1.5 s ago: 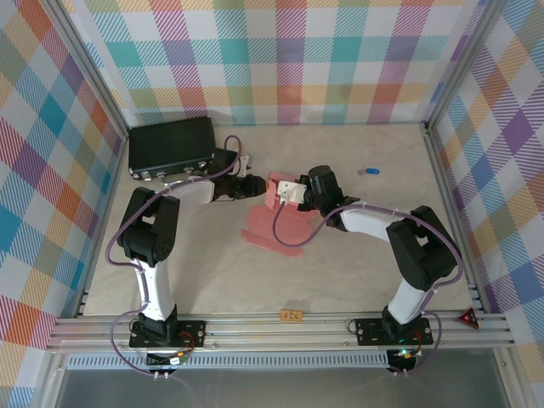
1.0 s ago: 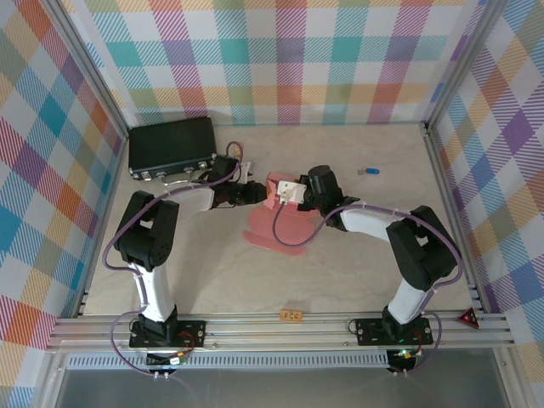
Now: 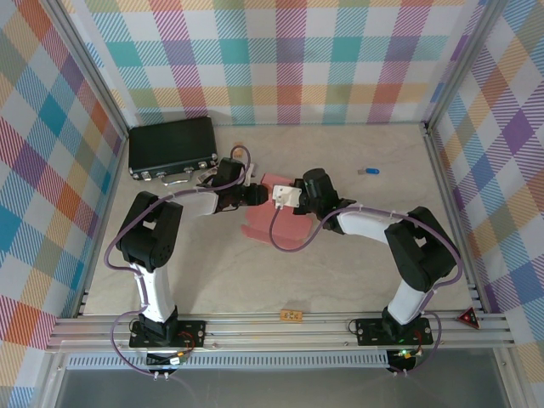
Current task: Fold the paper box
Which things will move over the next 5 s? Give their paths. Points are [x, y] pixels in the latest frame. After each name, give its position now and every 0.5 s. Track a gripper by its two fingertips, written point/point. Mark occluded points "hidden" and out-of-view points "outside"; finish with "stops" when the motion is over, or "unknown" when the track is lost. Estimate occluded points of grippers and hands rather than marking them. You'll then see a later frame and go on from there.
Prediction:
robot's left gripper: [260, 195]/[267, 195] [258, 191]/[266, 191] [263, 190]/[269, 190] [265, 190]/[268, 190] [265, 193]/[266, 193] [258, 200]/[259, 200] [251, 203]/[251, 203] stops
robot's right gripper: [289, 190]/[289, 189] [288, 192]/[288, 191] [289, 192]/[289, 191] [288, 190]/[288, 190] [286, 191]/[288, 184] [285, 186]/[293, 169] [327, 174]/[342, 164] [326, 191]/[336, 184] [314, 200]/[322, 193] [305, 207]/[312, 200] [304, 197]/[311, 190]

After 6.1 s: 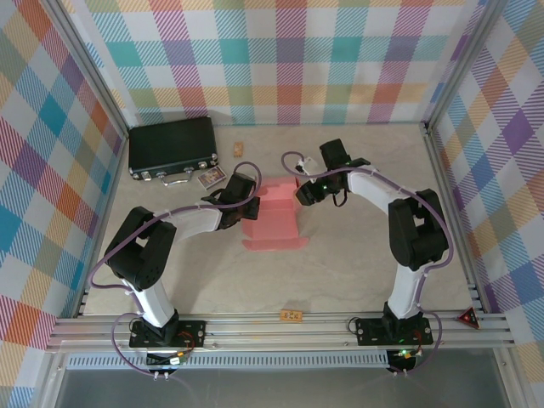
pink paper box: [274, 212] [277, 213] [277, 213] [279, 213] [281, 211] [282, 211] [283, 213] [285, 213] [285, 212] [286, 212] [289, 211]
robot's right gripper: [298, 199]/[306, 192] [317, 200]/[329, 194] [319, 222]/[326, 222] [308, 223]/[313, 224] [314, 225]/[319, 226] [318, 216]/[328, 217] [333, 195]/[344, 194] [319, 195]/[328, 190] [307, 198]/[315, 194] [301, 200]/[309, 195] [298, 195]/[306, 190]

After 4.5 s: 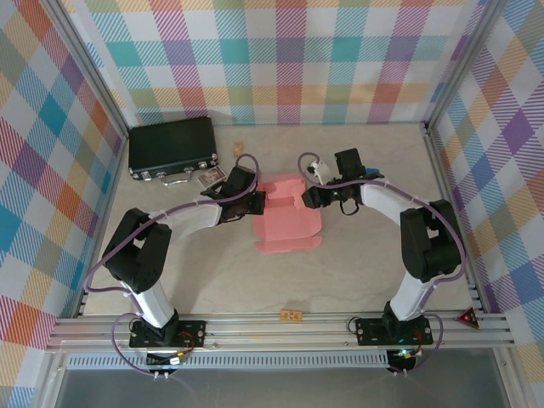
pink paper box: [286, 212] [289, 211] [290, 211] [290, 212] [291, 212] [291, 212] [291, 213] [292, 211] [296, 201] [302, 203] [303, 209]
robot's left gripper: [261, 202]/[261, 202] [260, 204]/[260, 204] [261, 206]/[261, 206] [261, 206]/[261, 206] [262, 207]/[262, 208] [262, 207]/[263, 207] [263, 207]/[263, 207] [264, 204]/[264, 204] [263, 204]/[264, 204] [276, 221]/[276, 221] [284, 237]/[284, 237]
robot's right gripper: [302, 200]/[309, 195] [298, 195]/[306, 190] [299, 191]/[305, 189] [303, 191]/[306, 190] [302, 193]/[305, 192] [305, 190]/[307, 190] [303, 197]/[311, 196] [298, 201]/[319, 197] [306, 203]/[329, 199] [346, 196]/[371, 197] [345, 199]/[369, 201]

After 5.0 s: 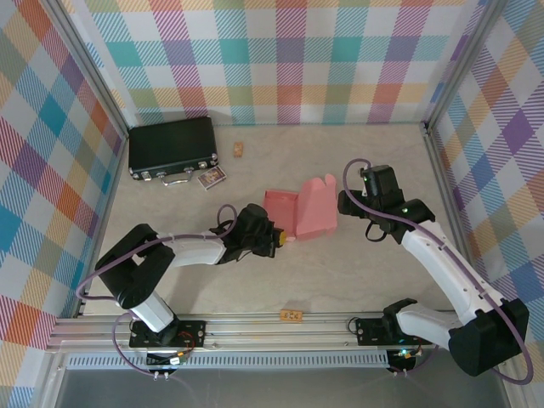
pink paper box: [303, 209] [304, 209] [304, 209] [304, 208] [304, 204] [301, 202] [297, 202] [297, 201] stops
robot's left gripper: [284, 237]/[284, 237] [288, 240]/[289, 231] [280, 243]/[282, 219] [247, 229]/[259, 207] [213, 223]/[233, 206] [206, 222]/[228, 208] [204, 209]/[230, 201] [228, 201]/[249, 199] [241, 207]/[254, 206] [246, 211]/[256, 210] [252, 224]/[261, 223]
robot's right gripper: [345, 199]/[369, 201] [344, 200]/[368, 202] [340, 202]/[364, 204] [337, 203]/[349, 205] [337, 196]/[339, 196] [318, 177]/[319, 176] [299, 181]/[302, 176] [306, 169]/[319, 152] [340, 207]/[357, 208] [334, 234]/[345, 239] [324, 223]/[335, 227]

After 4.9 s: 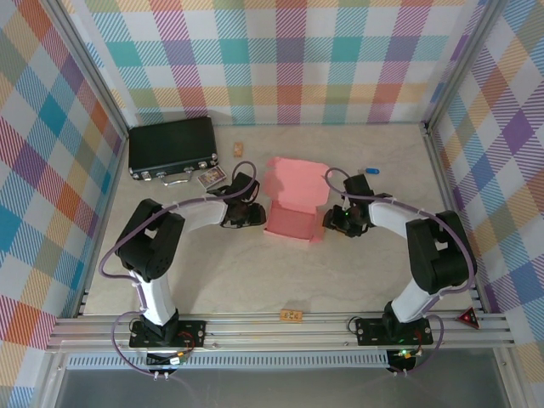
robot's left gripper: [252, 221]/[262, 220] [255, 233]/[264, 231] stops
robot's right gripper: [325, 226]/[336, 230] [318, 218]/[329, 222] [314, 221]/[321, 223] [312, 222]/[318, 223] [312, 226]/[319, 227] [314, 230]/[323, 230] [317, 235]/[323, 235] [320, 236]/[322, 236] [323, 236]/[325, 235] [325, 235]/[328, 234] [321, 229]/[329, 228]

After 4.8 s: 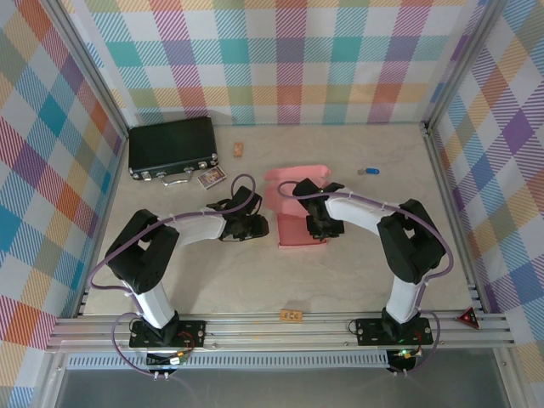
robot's left gripper: [255, 232]/[265, 230] [255, 232]/[265, 230] [256, 232]/[265, 230] [256, 232]/[265, 230] [256, 232]/[265, 230] [256, 232]/[265, 230] [258, 225]/[268, 223] [252, 211]/[264, 210] [245, 192]/[262, 190] [240, 195]/[258, 193] [240, 197]/[257, 194]
robot's right gripper: [323, 234]/[330, 233] [322, 224]/[331, 223] [321, 222]/[327, 222] [322, 222]/[325, 222] [323, 222]/[326, 221] [322, 223]/[327, 222] [319, 218]/[329, 217] [327, 208]/[340, 208] [341, 193]/[355, 194] [365, 162]/[376, 166] [364, 160]/[373, 163]

